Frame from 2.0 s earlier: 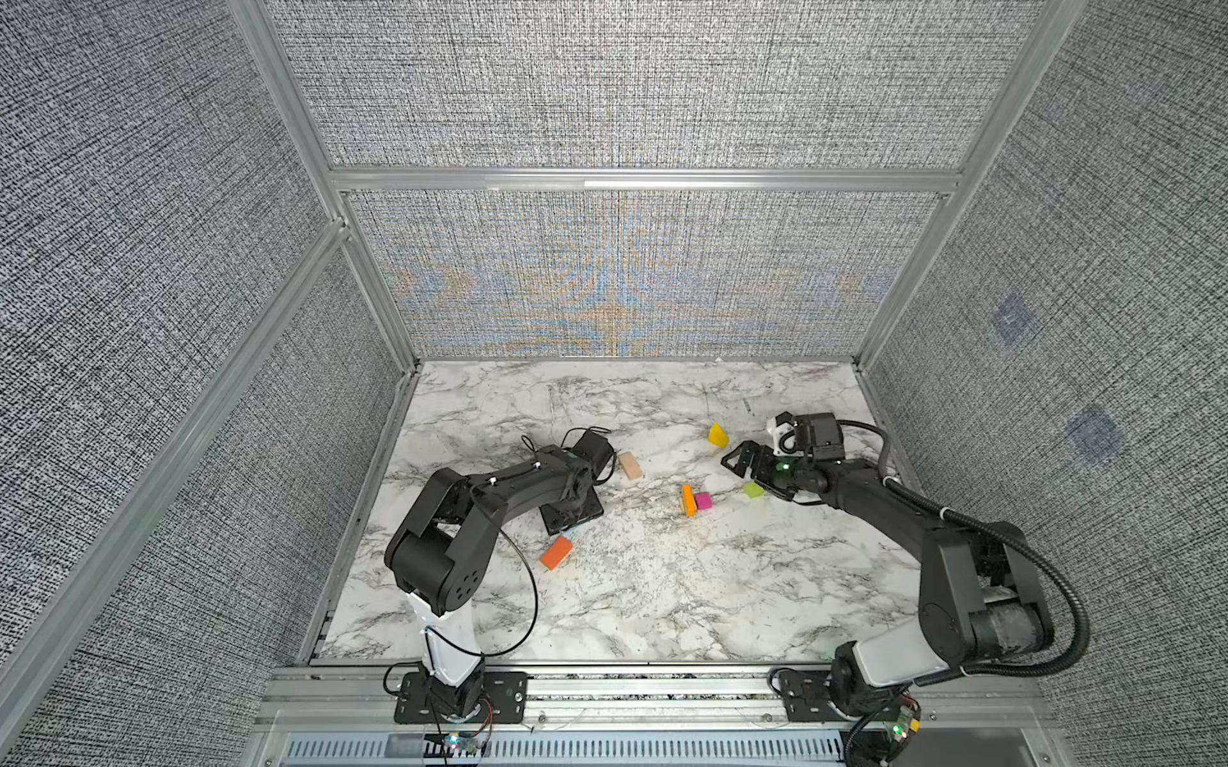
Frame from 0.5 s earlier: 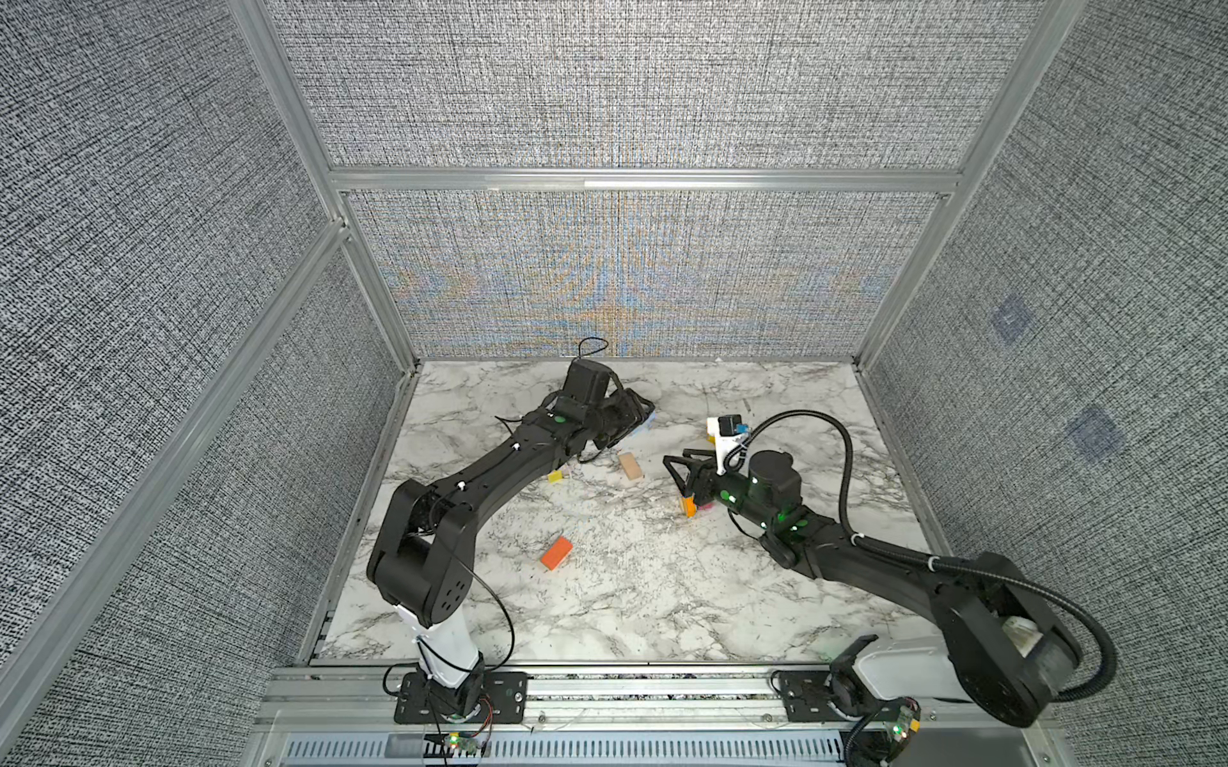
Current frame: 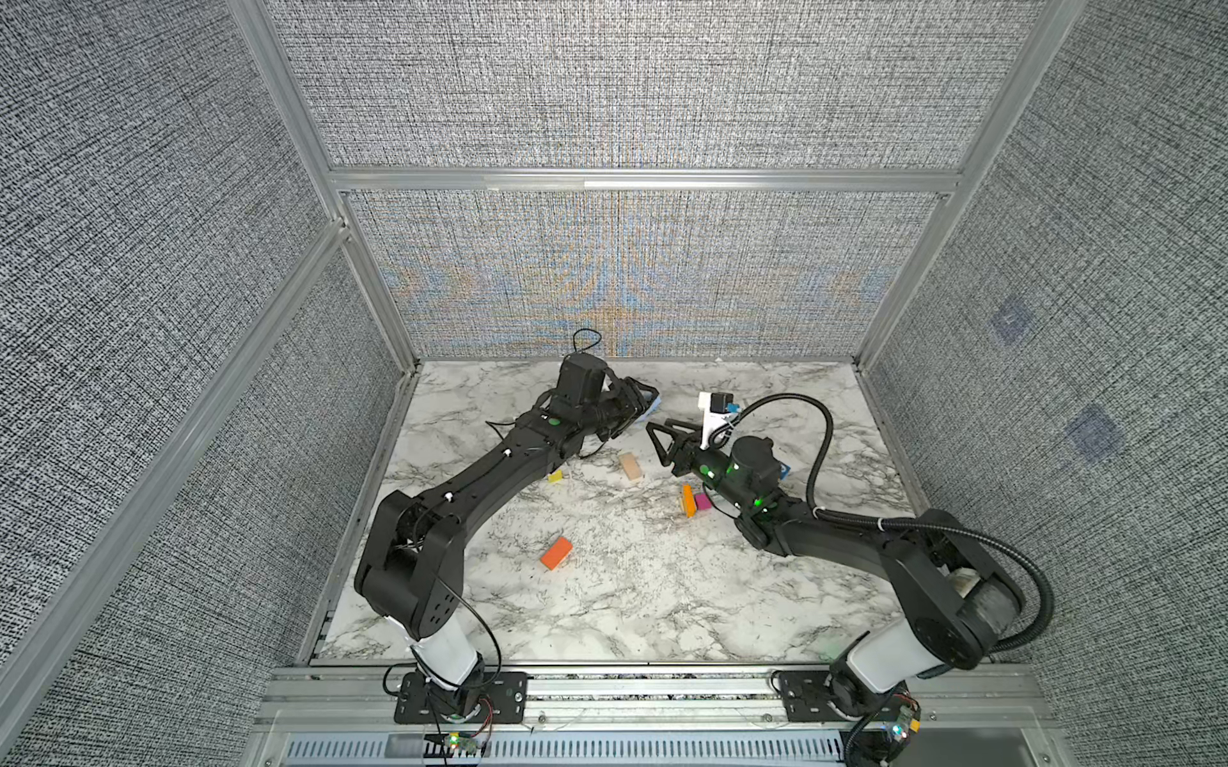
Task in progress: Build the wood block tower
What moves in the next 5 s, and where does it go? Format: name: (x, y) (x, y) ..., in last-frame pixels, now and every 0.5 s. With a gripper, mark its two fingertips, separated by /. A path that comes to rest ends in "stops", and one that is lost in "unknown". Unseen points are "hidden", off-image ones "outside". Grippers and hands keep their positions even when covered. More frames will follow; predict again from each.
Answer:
light blue block: (647, 405) (652, 401) (654, 404) (654, 405) (653, 406) (660, 407) (700, 410) (713, 450) (716, 475) (713, 487) (708, 490)
robot's left gripper: (637, 411)/(656, 393) (639, 406)/(658, 389) (640, 411)/(659, 393) (640, 415)/(659, 397) (639, 414)/(658, 397) (631, 419)/(663, 390) (587, 419)/(626, 398) (553, 452)/(598, 439) (548, 486)/(593, 474) (540, 493)/(586, 479) (537, 499)/(583, 485)
robot's right gripper: (648, 424)/(665, 421) (643, 414)/(657, 413) (646, 406)/(656, 406) (645, 407)/(651, 406) (646, 408)/(652, 408) (650, 411)/(654, 411) (694, 412)/(700, 413) (715, 454)/(721, 455) (721, 483)/(728, 482) (708, 484)/(714, 483) (705, 488)/(711, 486)

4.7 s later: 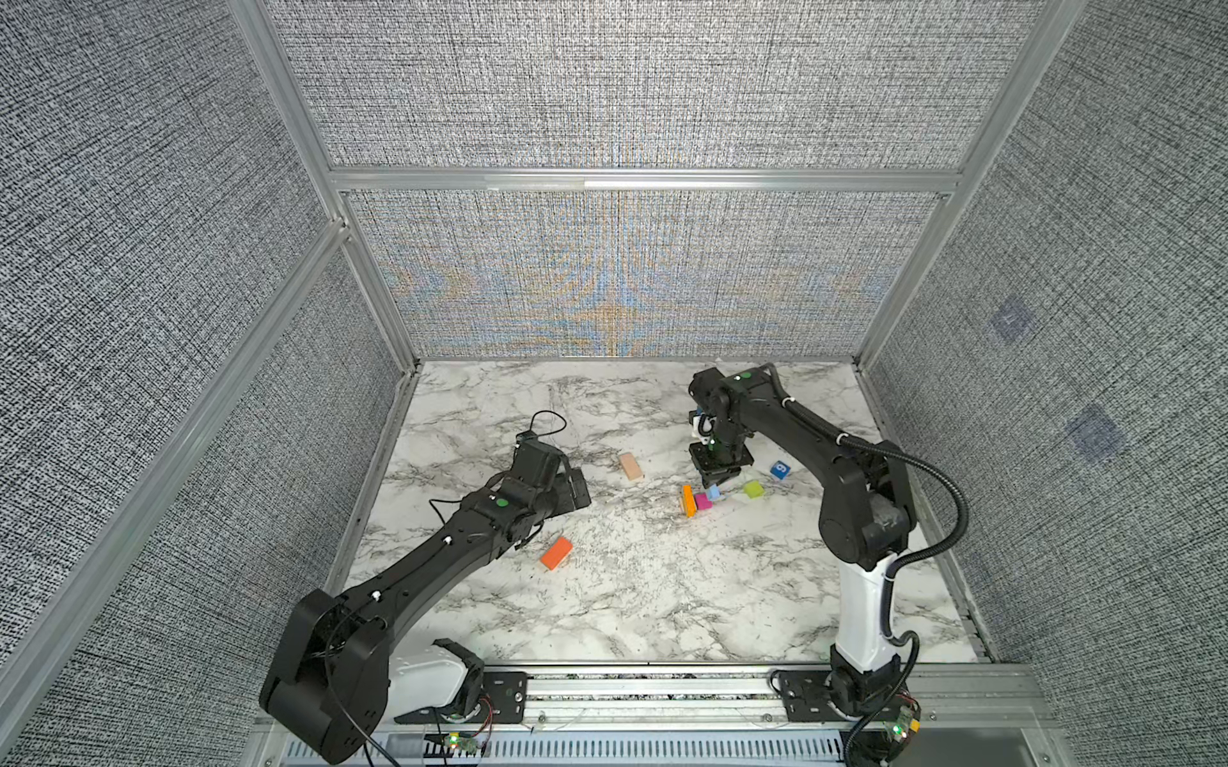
robot's left gripper: (538, 497)/(584, 483) (537, 502)/(583, 488) (537, 503)/(583, 489) (538, 503)/(583, 489) (541, 503)/(586, 489) (540, 504)/(586, 491) (543, 497)/(589, 485) (520, 502)/(570, 491) (471, 517)/(526, 501) (454, 522)/(510, 500) (447, 515)/(503, 492)
robot's right gripper: (707, 486)/(713, 484) (705, 491)/(712, 490) (702, 497)/(709, 496) (703, 498)/(710, 496) (703, 497)/(712, 495) (700, 498)/(713, 495) (701, 486)/(717, 482) (711, 476)/(734, 470) (687, 490)/(714, 479) (601, 518)/(632, 496) (559, 547)/(590, 519)

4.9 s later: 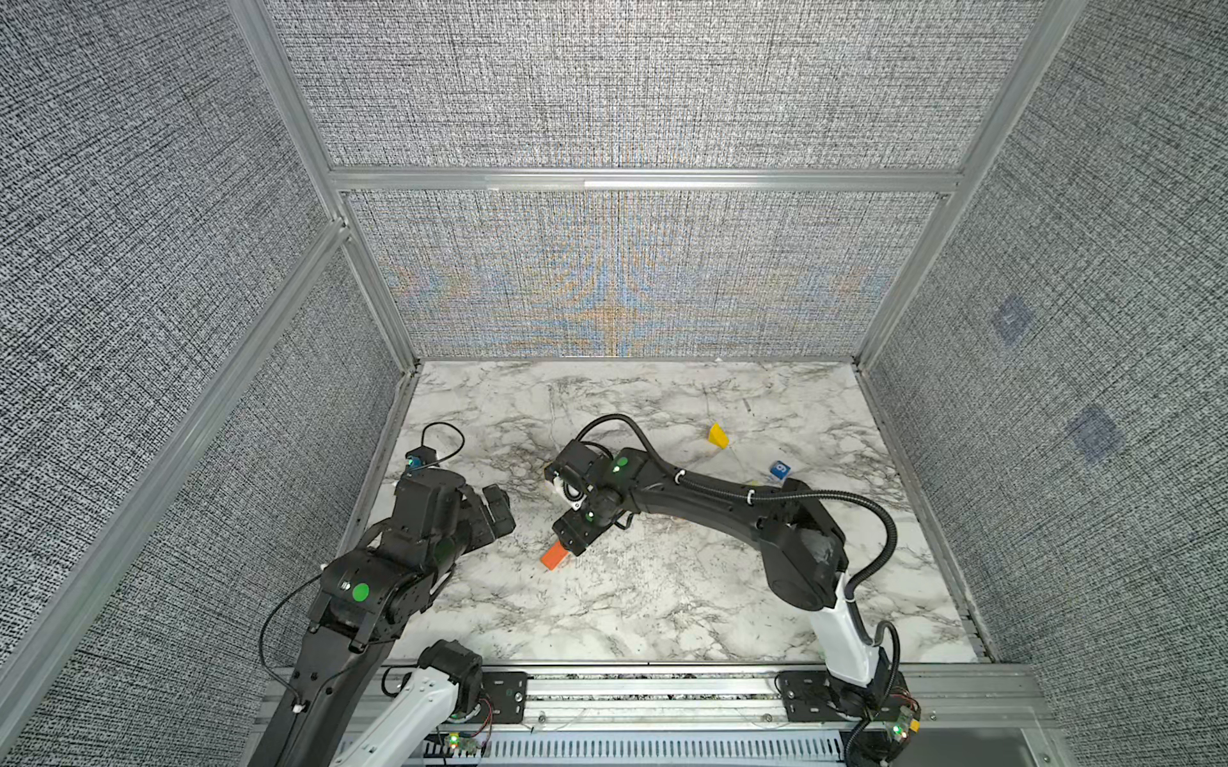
red-orange block: (556, 552) hidden hidden hidden hidden hidden hidden hidden hidden (698, 491) (697, 491)
robot's left gripper: (450, 518)/(506, 496) (444, 513)/(501, 492) (442, 515)/(500, 494) (437, 517)/(495, 496) (435, 519)/(493, 498) (447, 514)/(503, 493) (494, 492)/(545, 478) (536, 475)/(583, 464) (544, 472)/(590, 462) (546, 481)/(591, 472) (546, 482)/(592, 473)
robot's right gripper: (565, 543)/(596, 516) (538, 557)/(569, 529) (540, 564)/(569, 537) (542, 566)/(566, 541) (550, 563)/(570, 543) (575, 537)/(598, 519) (637, 506)/(663, 495) (677, 492)/(704, 485) stops

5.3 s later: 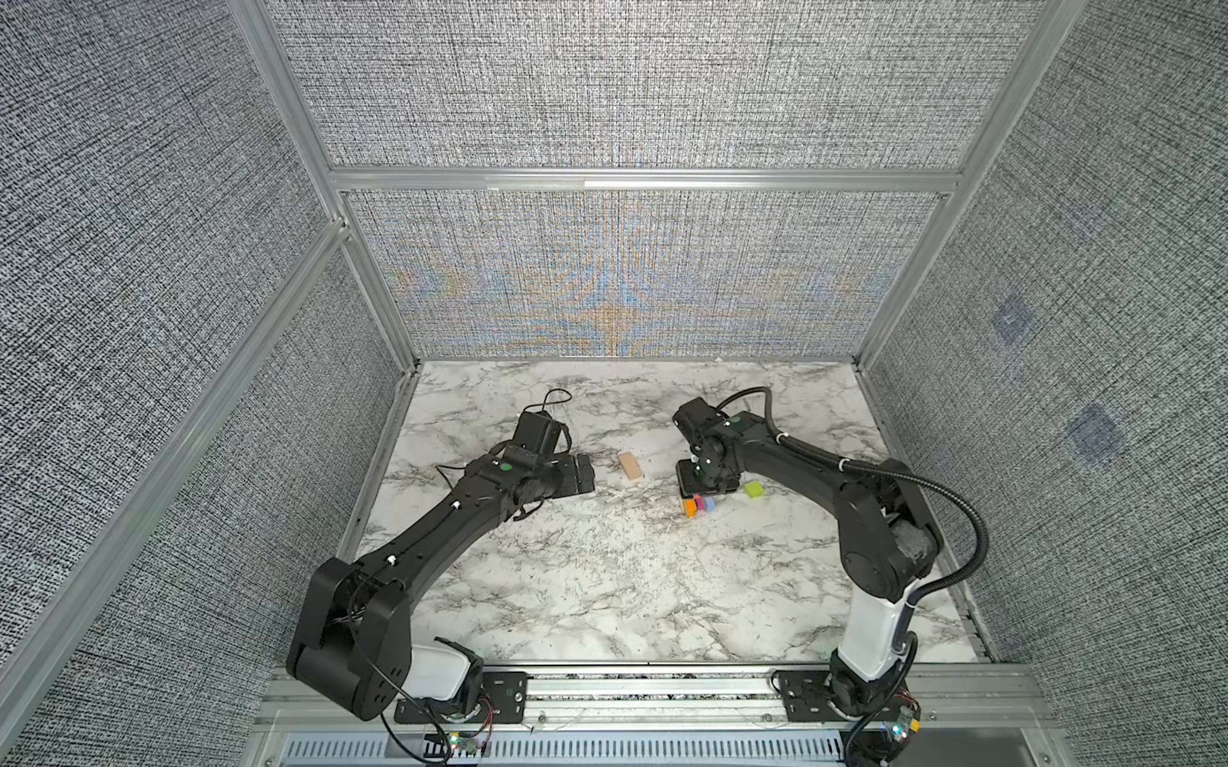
robot's left gripper: (547, 483)/(592, 474) (547, 482)/(592, 474) (547, 483)/(593, 475) (548, 480)/(594, 471) (550, 475)/(596, 467) (569, 470)/(602, 465) (594, 460)/(628, 456) (609, 461)/(641, 455) (628, 455)/(660, 450) (641, 457)/(674, 453) (627, 439)/(664, 434)
robot's right gripper: (685, 492)/(711, 489) (682, 494)/(710, 490) (679, 495)/(713, 490) (682, 492)/(716, 487) (691, 483)/(725, 476) (703, 481)/(737, 476) (713, 485)/(748, 482) (714, 481)/(748, 478) stops

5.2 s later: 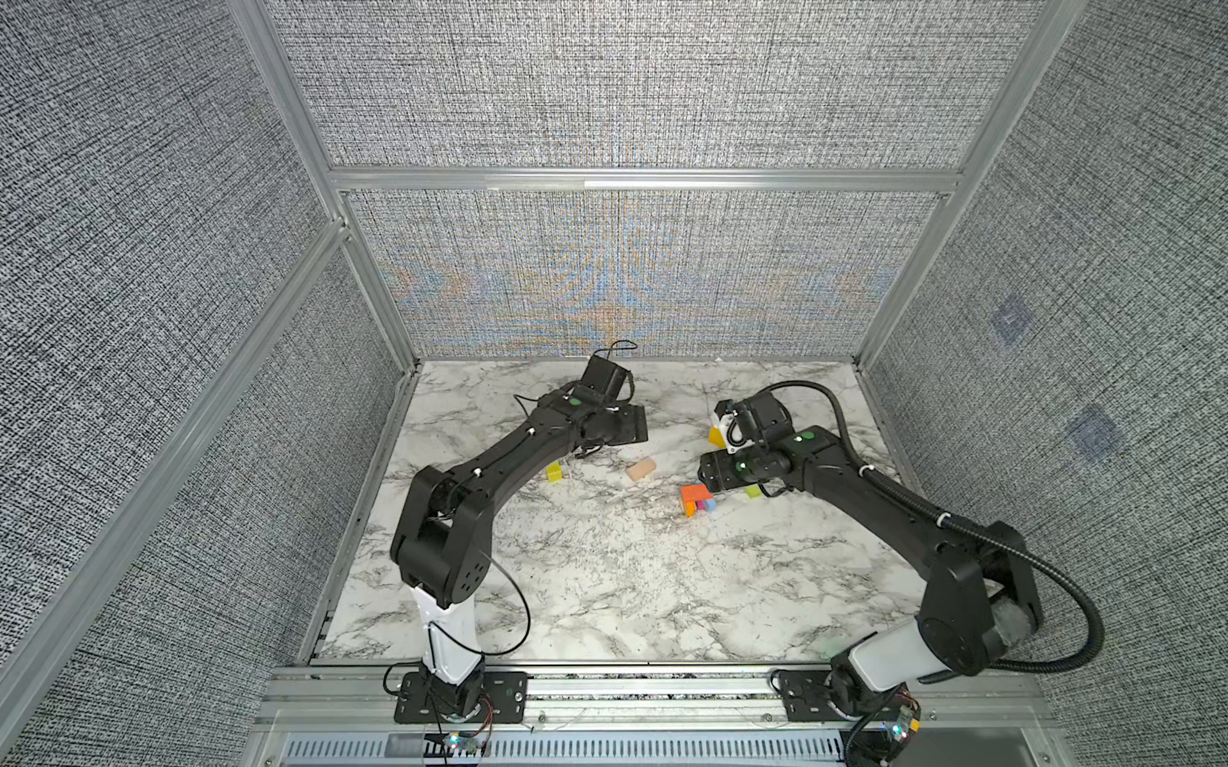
robot's left gripper: (607, 434)/(645, 429) (546, 472)/(586, 461) (539, 479)/(577, 464) (538, 479)/(576, 465) (538, 480)/(576, 465) (538, 480)/(576, 466) (540, 480)/(577, 465) (553, 476)/(591, 463) (572, 476)/(612, 466) stops
robot's right gripper: (700, 476)/(735, 468) (658, 467)/(692, 450) (637, 474)/(668, 454) (631, 472)/(661, 452) (627, 476)/(657, 456) (630, 478)/(655, 462) (635, 471)/(656, 458) (654, 462)/(679, 450) (687, 481)/(715, 473) (687, 489)/(713, 481) (685, 490)/(711, 483)

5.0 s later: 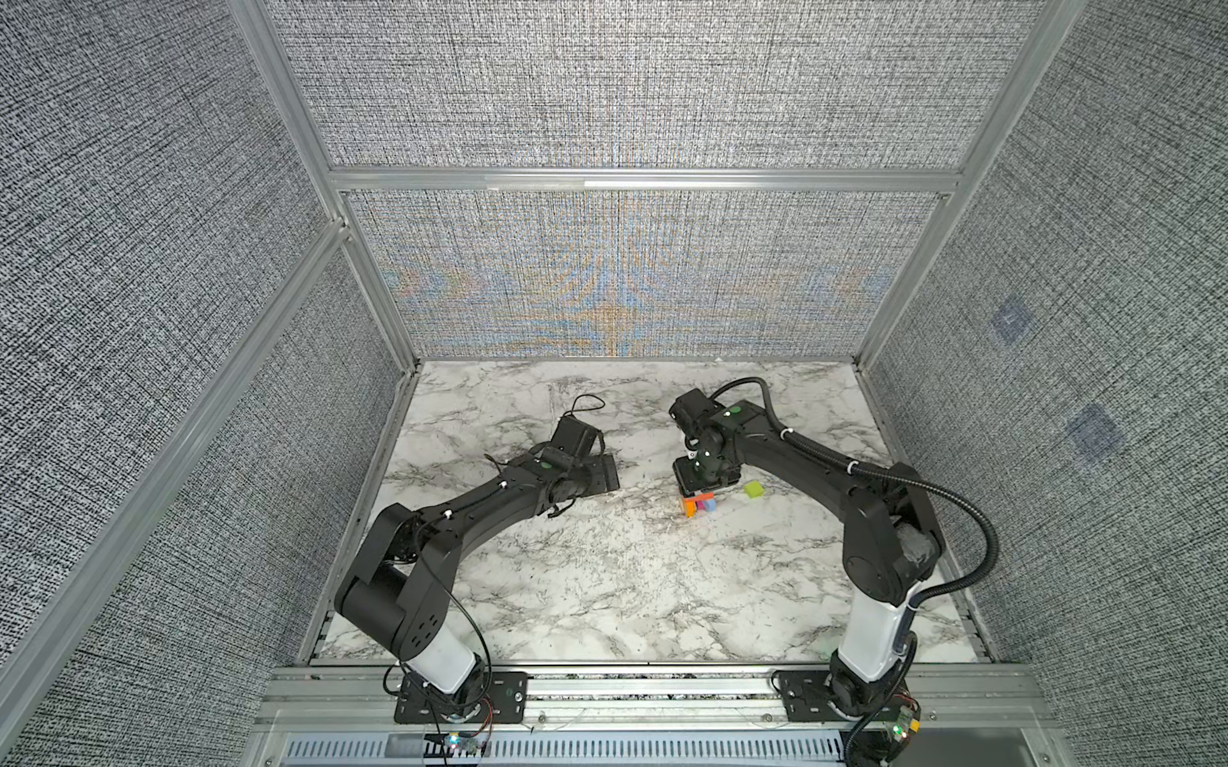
robot's left gripper: (575, 482)/(615, 473) (576, 485)/(615, 476) (578, 485)/(617, 476) (579, 485)/(618, 476) (580, 486)/(619, 476) (580, 474)/(620, 466) (587, 460)/(628, 456) (594, 451)/(634, 449) (605, 438)/(643, 437) stops
robot's right gripper: (685, 491)/(711, 483) (685, 491)/(711, 484) (685, 493)/(711, 485) (683, 494)/(713, 485) (682, 494)/(714, 484) (700, 481)/(738, 473) (754, 478)/(789, 482) (775, 473)/(801, 481) (772, 460)/(795, 468) (772, 462)/(789, 468) (771, 464)/(783, 468)

